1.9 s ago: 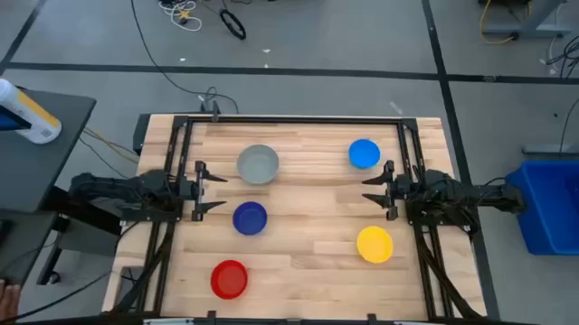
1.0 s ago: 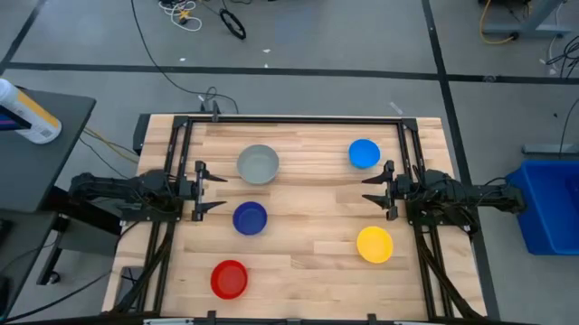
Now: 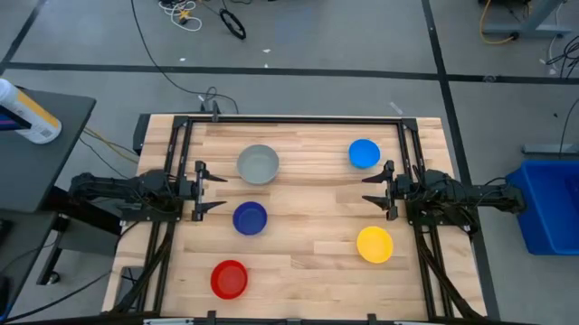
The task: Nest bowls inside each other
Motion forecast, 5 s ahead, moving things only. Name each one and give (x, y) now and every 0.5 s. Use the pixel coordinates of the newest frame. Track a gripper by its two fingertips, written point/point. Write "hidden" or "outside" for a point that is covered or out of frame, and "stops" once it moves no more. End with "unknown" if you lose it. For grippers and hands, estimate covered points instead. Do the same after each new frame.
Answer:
light blue bowl: (364, 153) (364, 153) (364, 153) (364, 153) (364, 153) (364, 153) (362, 153) (342, 154) (299, 160) (264, 162) (256, 165)
robot's left gripper: (228, 181)/(227, 201) (228, 182)/(226, 202) (228, 183)/(226, 202) (227, 180)/(225, 199) (228, 172)/(230, 189) (229, 173)/(232, 190) (229, 173)/(232, 190) (229, 173)/(232, 190) (229, 172)/(232, 189) stops
robot's right gripper: (362, 197)/(361, 181) (362, 196)/(362, 181) (362, 185)/(363, 174) (357, 184)/(359, 176) (356, 176)/(361, 168) (355, 172)/(361, 165) (352, 168)/(356, 163) (336, 167)/(336, 167) (295, 172)/(295, 172) (260, 178)/(260, 177) (258, 179)/(258, 178)

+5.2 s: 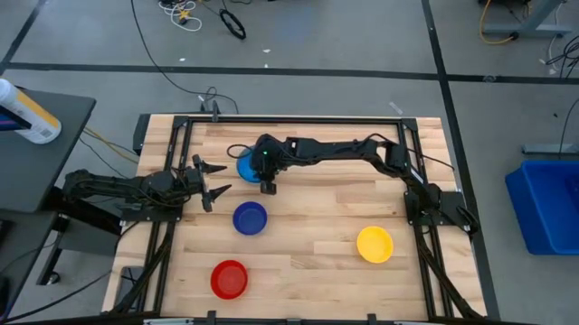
dark blue bowl: (250, 218) (250, 218) (250, 218) (250, 218) (250, 218) (255, 222) (260, 212) (258, 178) (261, 170) stops
robot's right gripper: (254, 177)/(254, 173) (255, 196)/(255, 186) (262, 214)/(262, 205) (259, 210)/(259, 200) (258, 212)/(258, 203) (261, 215)/(261, 207) (257, 212)/(257, 211) (262, 154)/(262, 154) (266, 147)/(266, 147) (267, 154)/(268, 153) (261, 160)/(265, 151)

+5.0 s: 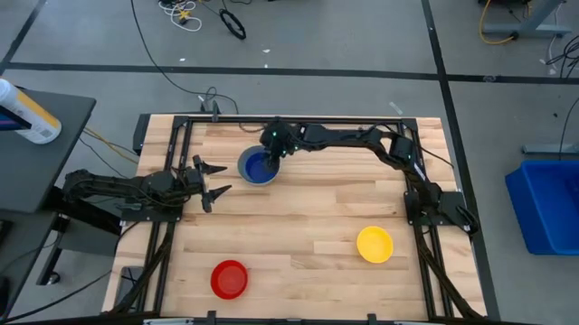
yellow bowl: (375, 245) (375, 245) (375, 245) (375, 245) (374, 245) (359, 243) (332, 228) (289, 178) (265, 170) stops
robot's right gripper: (261, 160)/(265, 151) (278, 201)/(280, 188) (344, 218)/(351, 206) (375, 232)/(384, 222) (375, 237)/(382, 227) (374, 238)/(376, 236) (341, 217)/(341, 217) (302, 159)/(302, 159) (271, 155)/(271, 155) (273, 160)/(273, 160) (273, 162)/(276, 157)

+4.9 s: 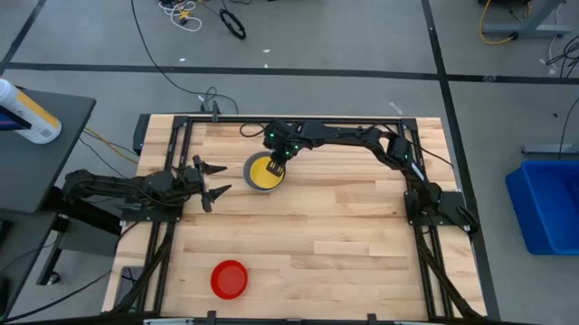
robot's left gripper: (227, 169)/(232, 186) (229, 173)/(232, 189) (233, 179)/(236, 195) (232, 177)/(236, 193) stops
robot's right gripper: (273, 161)/(275, 158) (261, 163)/(265, 151) (261, 227)/(262, 213) (328, 213)/(329, 202) (349, 220)/(348, 210) (351, 210)/(351, 202) (371, 216)/(371, 208) (393, 252)/(387, 245) (367, 223)/(365, 212) (367, 204)/(365, 190) (367, 201)/(367, 185)

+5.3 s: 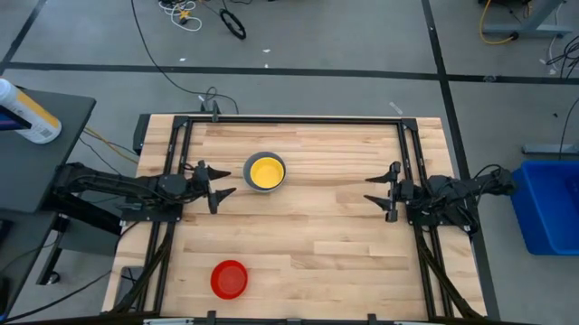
red bowl: (229, 279) (229, 279) (229, 279) (229, 279) (238, 266) (253, 244) (266, 205) (266, 178) (263, 171) (271, 172) (275, 177)
robot's left gripper: (231, 174)/(236, 188) (234, 195)/(234, 209) (228, 225)/(227, 240) (233, 252)/(233, 270) (232, 254)/(233, 266) (250, 237)/(250, 238) (265, 186)/(265, 187) (261, 160)/(261, 160) (254, 155)/(254, 156) (266, 159)/(267, 159) (269, 166)/(269, 166)

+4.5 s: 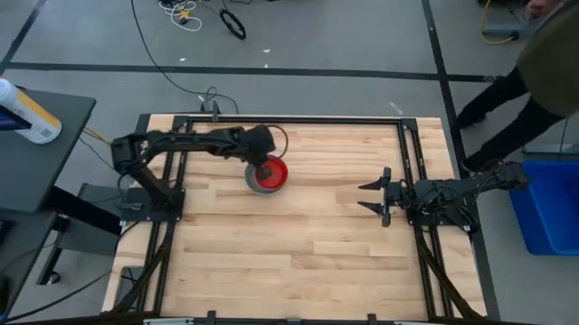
robot's left gripper: (266, 159)/(267, 159) (269, 166)/(269, 166) (269, 160)/(274, 171) (269, 137)/(277, 150) (277, 150)/(278, 150) (278, 157)/(278, 157) (252, 167)/(252, 167) (219, 229)/(219, 229) (230, 228)/(230, 228) (237, 211)/(237, 211) (219, 200)/(219, 200)
robot's right gripper: (357, 202)/(358, 188) (357, 201)/(358, 188) (357, 201)/(358, 189) (357, 201)/(358, 189) (358, 204)/(358, 190) (358, 206)/(358, 190) (358, 210)/(357, 194) (361, 218)/(358, 205) (361, 219)/(358, 207) stops

